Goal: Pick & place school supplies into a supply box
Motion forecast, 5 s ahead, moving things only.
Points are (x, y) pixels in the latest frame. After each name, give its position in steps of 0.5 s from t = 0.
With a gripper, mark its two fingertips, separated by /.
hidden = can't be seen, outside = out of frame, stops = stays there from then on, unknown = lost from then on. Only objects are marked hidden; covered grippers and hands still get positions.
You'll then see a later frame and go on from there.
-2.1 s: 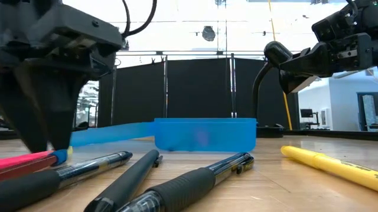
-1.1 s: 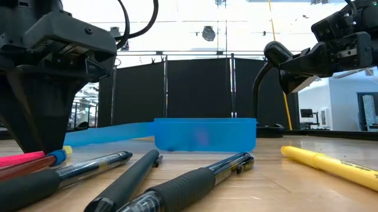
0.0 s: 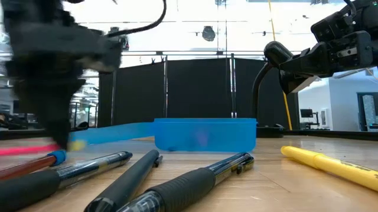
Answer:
pink pencil with yellow eraser: (32, 150) (62, 46) (141, 41) (188, 79) (188, 114) (178, 129) (172, 138) (169, 138) (167, 139) (162, 140) (159, 140)
blue lidded supply box: (164, 134) (164, 134) (164, 134) (164, 134) (163, 134) (159, 135) (155, 135) (153, 134) (149, 134) (142, 133) (138, 134)
robot's left gripper: (65, 150)/(66, 150) (129, 45)/(129, 43) (191, 29)/(193, 27) (203, 75)/(204, 74) (204, 96)/(205, 95) (197, 106)/(198, 105) (194, 128)/(195, 127) (190, 130)/(193, 128) (191, 130)/(194, 128) (189, 129)/(193, 128) (183, 134)/(186, 133)

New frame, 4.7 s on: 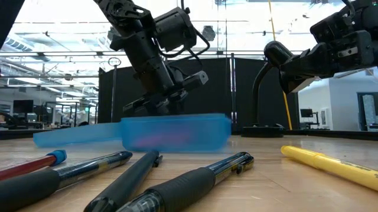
pink pencil with yellow eraser: (161, 140) (158, 140) (171, 140) (170, 142) (170, 142) (170, 142) (170, 142) (172, 141) (182, 139) (192, 136) (233, 142)
blue lidded supply box: (139, 133) (138, 135) (136, 135) (136, 135) (136, 135) (136, 135) (136, 135) (138, 135) (146, 133) (155, 130) (158, 129)
robot's left gripper: (182, 134)/(186, 133) (182, 136)/(188, 134) (181, 128)/(196, 120) (177, 94)/(186, 90) (146, 46)/(146, 45) (88, 115)/(88, 115) (76, 134)/(76, 134) (71, 146)/(71, 146) (72, 147)/(73, 147) (78, 151)/(78, 151) (68, 155)/(68, 155)
robot's right gripper: (282, 65)/(282, 65) (282, 66)/(282, 66) (283, 71)/(283, 71) (283, 70)/(283, 70) (283, 70)/(283, 70) (283, 69)/(283, 69) (282, 83)/(282, 83) (261, 127)/(261, 127) (236, 137)/(236, 137) stops

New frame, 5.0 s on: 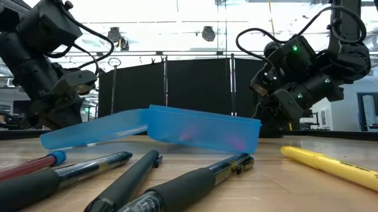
pink pencil with yellow eraser: (233, 142) (241, 143) stops
robot's left gripper: (68, 155)/(68, 155) (56, 158)/(56, 158) (47, 150)/(47, 150) (48, 151)/(48, 151) (33, 150)/(33, 150) (36, 126)/(36, 126) (111, 22)/(111, 22) (99, 37)/(99, 36) (111, 60)/(110, 60) stops
robot's right gripper: (233, 136)/(233, 136) (236, 141)/(236, 141) (235, 140)/(235, 140) (233, 137)/(233, 137) (237, 142)/(237, 142) (265, 123)/(265, 123) (269, 67)/(269, 67) (254, 24)/(254, 24) outside outside (283, 55)/(314, 77)

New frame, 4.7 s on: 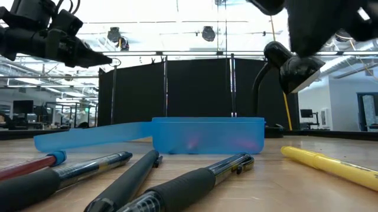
yellow highlighter: (337, 167) (336, 167) (336, 168) (335, 167) (332, 163) (331, 162) (332, 155) (322, 130) (307, 113) (275, 122) (244, 131)
robot's left gripper: (112, 60)/(112, 60) (113, 64)/(112, 64) (115, 71)/(115, 70) (116, 70)/(115, 70) (116, 70)/(115, 70) (115, 71)/(115, 71) stops
robot's right gripper: (302, 39)/(305, 41) (310, 81)/(372, 109) (296, 164)/(353, 182) outside outside outside outside outside (318, 77)/(320, 82) (188, 65)/(190, 66) (198, 116)/(200, 117)

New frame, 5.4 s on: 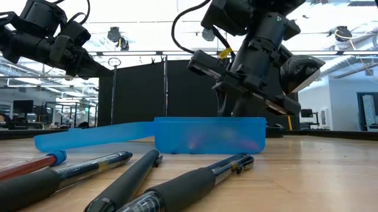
robot's left gripper: (114, 74)/(114, 73) (114, 74)/(114, 73) (114, 74)/(114, 73) (114, 74)/(114, 74) (115, 63)/(114, 63) (113, 42)/(113, 42) (110, 38)/(109, 37) (114, 10)/(114, 9) outside outside outside
robot's right gripper: (214, 135)/(216, 137) (208, 132)/(218, 138) (198, 95)/(207, 102) (217, 70)/(217, 70) (244, 99)/(244, 99) (282, 74)/(282, 74) (295, 54)/(295, 54) (298, 66)/(298, 66) (314, 61)/(314, 61) (315, 61)/(315, 61) (309, 60)/(309, 60)

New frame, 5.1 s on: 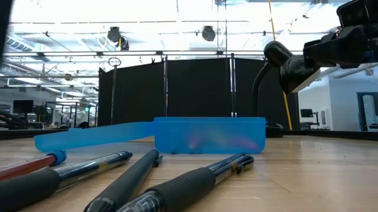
red pencil with blue eraser: (28, 167) (28, 167) (28, 167) (28, 167) (28, 167) (30, 166) (41, 166) (29, 162) (6, 155) (1, 153) (2, 153)
robot's left gripper: outside outside outside outside/(7, 116) outside outside outside outside (38, 30)/(43, 27) outside outside

